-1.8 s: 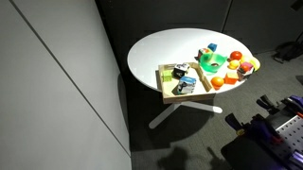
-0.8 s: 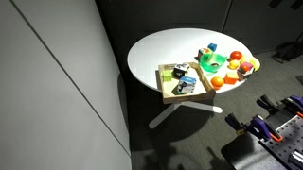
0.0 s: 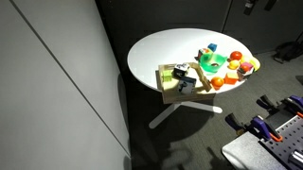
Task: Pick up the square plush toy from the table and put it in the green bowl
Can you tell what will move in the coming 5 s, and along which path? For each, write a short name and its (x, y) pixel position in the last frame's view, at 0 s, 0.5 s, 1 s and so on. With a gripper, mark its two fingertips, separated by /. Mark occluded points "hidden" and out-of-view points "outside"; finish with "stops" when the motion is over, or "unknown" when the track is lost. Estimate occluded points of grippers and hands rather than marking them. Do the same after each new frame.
gripper: (267, 11)/(248, 15) (253, 15)/(238, 19) (247, 16)/(233, 21) (247, 16)/(233, 21) (244, 12)/(230, 17) (237, 10)/(223, 13) (232, 13)/(218, 16) (228, 19)/(215, 22) (226, 25)/(213, 28) (225, 28)/(212, 31) (225, 28)/(212, 31)

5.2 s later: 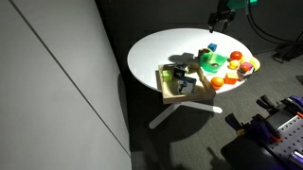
gripper: (224, 30)/(212, 33) (221, 36)/(209, 39) (218, 40)/(206, 43) (216, 43)/(204, 46) (215, 46)/(203, 49) (215, 46)/(203, 50) (214, 47)/(202, 51) (213, 48)/(202, 53) (213, 49)/(202, 53) (213, 50)/(203, 54) (210, 51)/(205, 53)

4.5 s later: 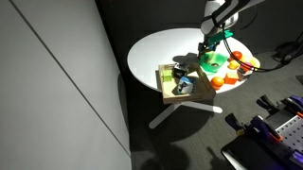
multicoloured square plush toy: (205, 55) (206, 53) (206, 49) (206, 46) (209, 45) (212, 49) (212, 55) (211, 59) stops
gripper: (214, 50)/(203, 54) (211, 51)/(205, 53) (209, 48)/(205, 50) (208, 42)/(205, 44) (214, 40)/(210, 42) (221, 47)/(218, 49) (227, 50)/(218, 55) (229, 46)/(218, 51) (228, 43)/(216, 47) (233, 39)/(220, 43) (241, 36)/(228, 40)

